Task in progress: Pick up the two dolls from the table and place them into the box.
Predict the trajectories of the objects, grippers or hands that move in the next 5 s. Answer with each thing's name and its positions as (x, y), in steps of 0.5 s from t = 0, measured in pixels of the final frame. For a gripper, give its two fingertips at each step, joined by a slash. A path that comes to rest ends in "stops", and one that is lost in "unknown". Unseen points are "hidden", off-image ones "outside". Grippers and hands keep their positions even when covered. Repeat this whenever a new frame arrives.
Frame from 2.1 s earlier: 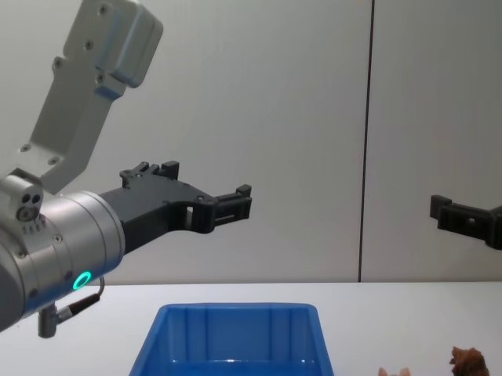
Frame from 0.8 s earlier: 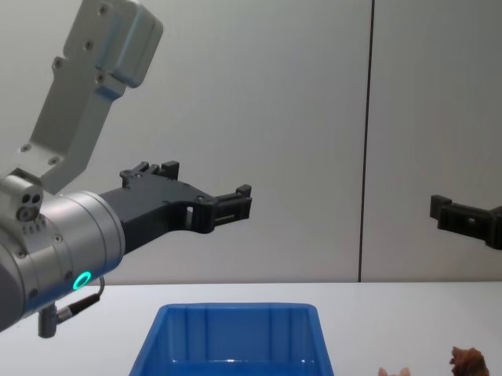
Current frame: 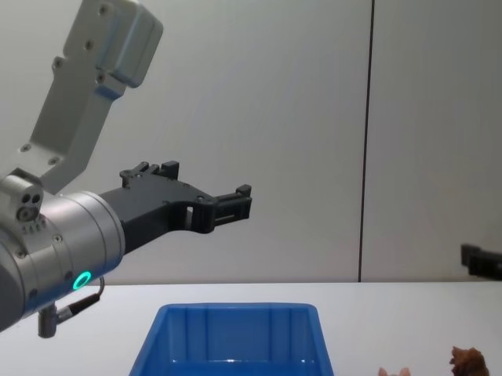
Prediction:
brown toy lion: (471, 365) (471, 365) (471, 365) (471, 365) (472, 362) (468, 330) (426, 285) (361, 258) hidden hidden hidden
right gripper: (466, 258)/(500, 243) (468, 318)/(500, 302) (457, 374)/(500, 359) outside outside (461, 346)/(489, 339) (418, 297)/(445, 287) (356, 270)/(380, 259) (318, 280)/(356, 265) (286, 299)/(342, 279) (324, 305)/(389, 286)

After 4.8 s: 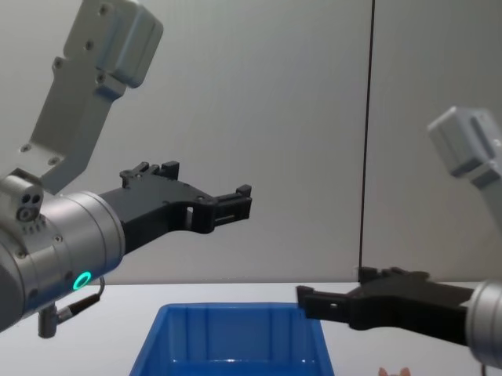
pink toy pig: (395, 374) (395, 374) (395, 374) (395, 374) (395, 374) (395, 374) (394, 368) (391, 337) (350, 290) (269, 331) (220, 362)
right gripper: (301, 300)/(363, 280) (358, 312)/(428, 295) (367, 351)/(443, 335) (357, 369)/(436, 364) outside outside outside (374, 351)/(408, 344) (337, 290)/(372, 281) (282, 285)/(328, 272) (250, 280)/(310, 263)

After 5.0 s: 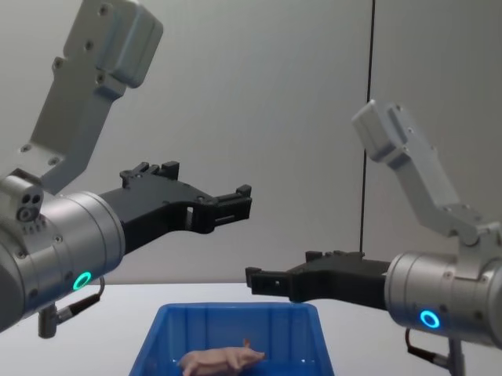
left gripper: (246, 201)/(172, 175) (246, 201)/(172, 175) (246, 201)/(172, 175) (211, 214)/(137, 191) (173, 231)/(98, 211) (130, 267)/(54, 251) (96, 320)/(19, 305) (75, 363)/(0, 351) outside outside outside
right gripper: (250, 280)/(310, 263) (288, 269)/(349, 255) (311, 269)/(375, 257) (316, 268)/(380, 257) (320, 268)/(384, 257) stops

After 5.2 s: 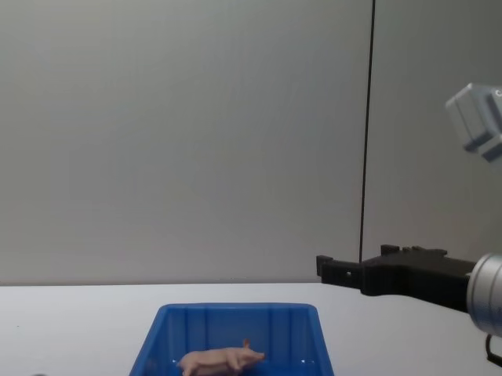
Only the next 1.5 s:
round blue toy: (39, 374) (73, 344) (128, 293) (198, 340)
left gripper: outside (82, 338)/(57, 335) (135, 284)/(112, 280) (206, 258)/(179, 252)

